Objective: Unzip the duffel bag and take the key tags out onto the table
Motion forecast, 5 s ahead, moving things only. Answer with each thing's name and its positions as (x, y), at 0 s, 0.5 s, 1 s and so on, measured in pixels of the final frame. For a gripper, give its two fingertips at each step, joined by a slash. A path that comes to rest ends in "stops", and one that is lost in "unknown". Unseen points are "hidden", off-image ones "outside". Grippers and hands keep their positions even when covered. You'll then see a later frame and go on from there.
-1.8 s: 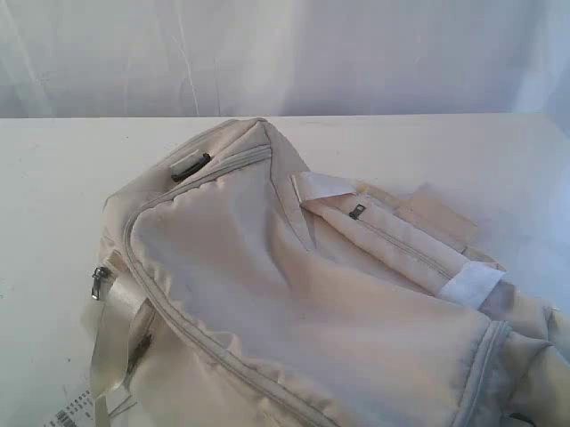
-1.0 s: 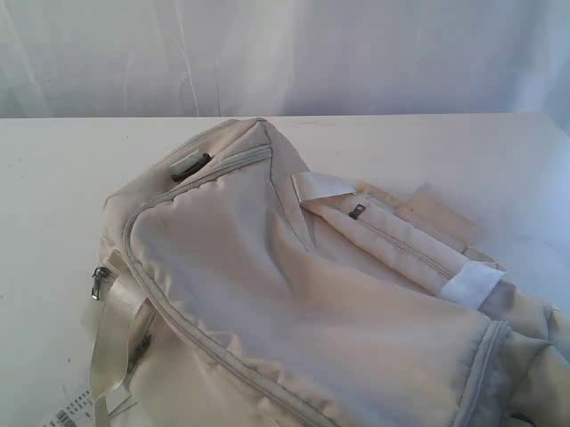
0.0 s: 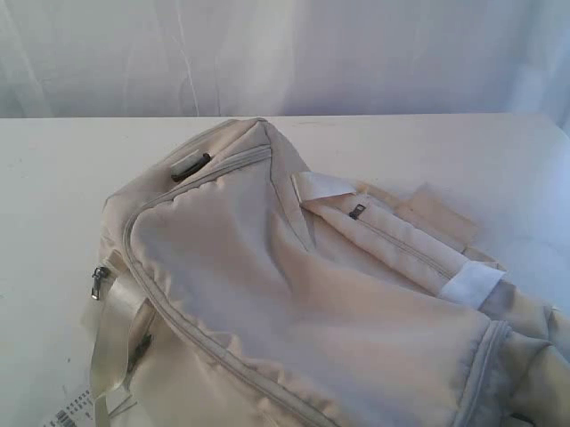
beige duffel bag: (307, 302) (307, 302) (307, 302) (307, 302) (307, 302) (307, 302) (307, 304) (282, 301) (238, 298) (219, 296) (220, 295)
robot's left gripper: outside outside outside outside (39, 188)/(41, 189) (154, 132)/(182, 137) (187, 179)/(210, 182) (151, 181)/(160, 181) (26, 202)/(36, 197) (37, 199)/(46, 195) (27, 203)/(61, 188)
robot's right gripper: outside outside outside outside outside (541, 343)/outside (524, 388)/outside (504, 372)/outside (479, 250)/(550, 263) (388, 183)/(439, 200) (329, 206)/(372, 224)

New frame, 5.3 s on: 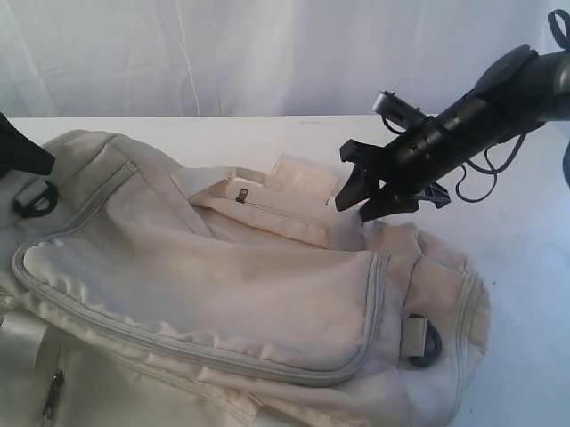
robot's left gripper: (25, 184)/(57, 170) (44, 155)/(68, 135) (67, 90)/(94, 79) (154, 142)/(183, 139) (175, 149)/(201, 145) (175, 142)/(202, 139) (134, 157)/(163, 166) (95, 138)/(127, 149) (69, 103)/(104, 112) (82, 100)/(117, 105) (85, 102)/(119, 107)
robot's right gripper: (332, 209)/(359, 221) (340, 174)/(342, 175) (344, 200)/(384, 206) (340, 204)/(379, 212) (325, 207)/(328, 208) (336, 113)/(336, 113) (344, 90)/(344, 91) (352, 80)/(389, 89) (398, 134)/(445, 142) (431, 260)/(480, 262) (437, 226)/(442, 226)

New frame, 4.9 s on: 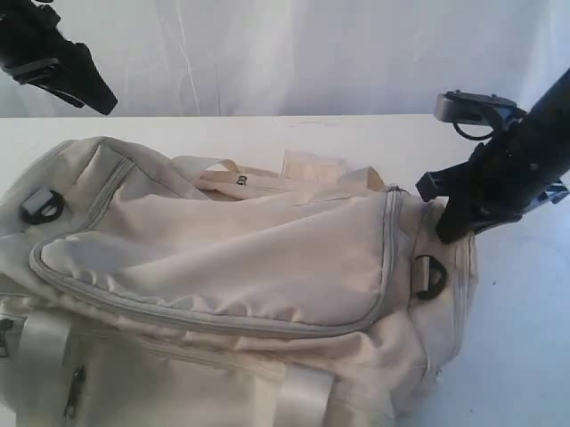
robot's left gripper: (84, 103)/(118, 107) (121, 94)/(151, 89) (282, 150)/(308, 142) (340, 170)/(353, 166) (339, 121)/(341, 121) (338, 126)/(340, 125) stops
robot's right gripper: (441, 238)/(446, 238) (421, 194)/(431, 194) (417, 163)/(463, 162) (418, 155)/(465, 154) (379, 124)/(420, 132) (345, 132)/(374, 149) (359, 127)/(382, 140) (382, 146)/(410, 154) (377, 139)/(405, 146) (360, 137)/(392, 157) (353, 147)/(356, 150)

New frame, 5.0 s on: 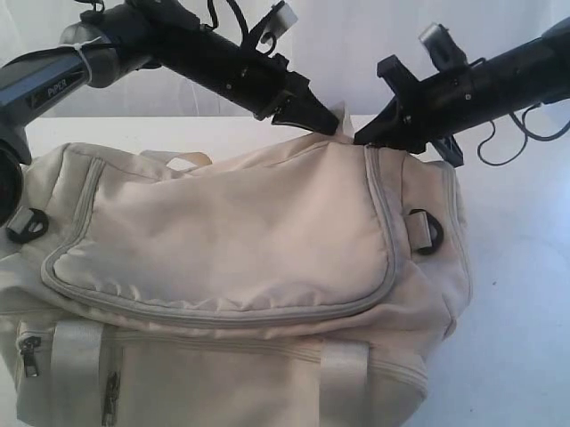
robot's left gripper: (338, 127)/(340, 126) (338, 126)/(340, 126) (338, 124)/(340, 124) (338, 125)/(340, 125) (335, 129)/(337, 129) (335, 131)/(337, 130) (335, 130)/(338, 129) (336, 132)/(338, 131) (322, 122)/(346, 115) (259, 63)/(277, 59) (195, 187)/(197, 188)
robot's right gripper: (353, 147)/(356, 150) (363, 125)/(364, 126) (360, 120)/(360, 121) (363, 106)/(364, 107) (342, 146)/(343, 146) (365, 204)/(366, 205) (381, 312)/(382, 312) (335, 327)/(336, 327) (312, 314)/(352, 313) (366, 211)/(413, 210) (366, 208)/(413, 208)

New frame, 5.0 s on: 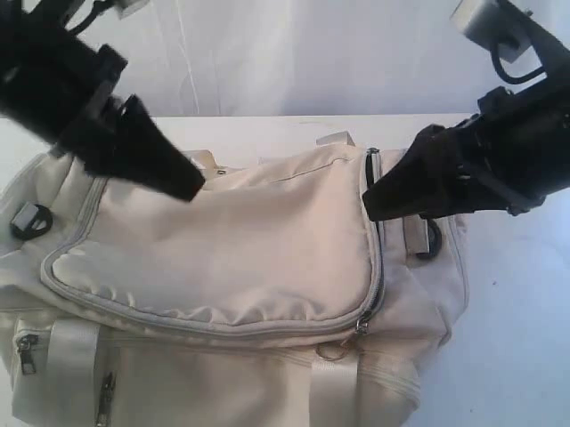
robot's left gripper: (195, 187)/(197, 188) (289, 330)/(290, 336) (346, 314)/(359, 369) (344, 321)/(346, 330) (349, 328)/(351, 337) (288, 322)/(290, 330) (215, 280)/(218, 287) (124, 224)/(129, 229) outside/(5, 193) (13, 204)/(19, 208) (63, 200)/(69, 202)
robot's right gripper: (366, 208)/(413, 208) (344, 241)/(389, 250) (340, 239)/(378, 250) (340, 237)/(378, 247) (346, 235)/(373, 242) (366, 238)/(369, 238) (372, 237)/(375, 237) (377, 237)/(380, 238) stops

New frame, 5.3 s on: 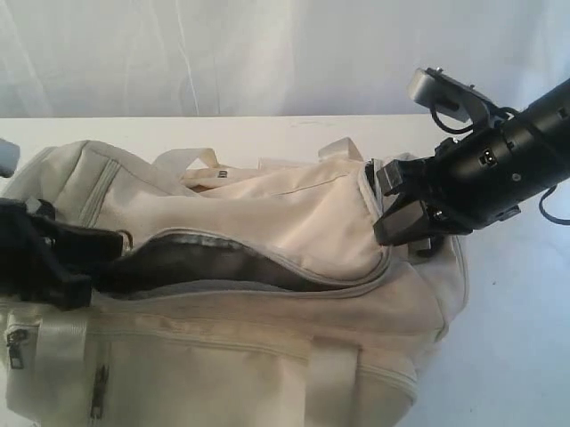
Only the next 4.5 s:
robot's left gripper: (114, 235)/(119, 236) (16, 235)/(21, 237) outside outside outside outside/(1, 239) (15, 205)/(20, 207) (48, 181)/(52, 182) (65, 152)/(70, 153) (70, 127)/(76, 128)
robot's right gripper: (378, 237)/(380, 238) (358, 230)/(372, 232) (312, 159)/(340, 146) (80, 290)/(114, 223) (67, 316)/(98, 248) (103, 304)/(106, 298) (108, 320)/(111, 314) (106, 311)/(108, 306) (99, 305)/(102, 299) (99, 299)/(101, 293)

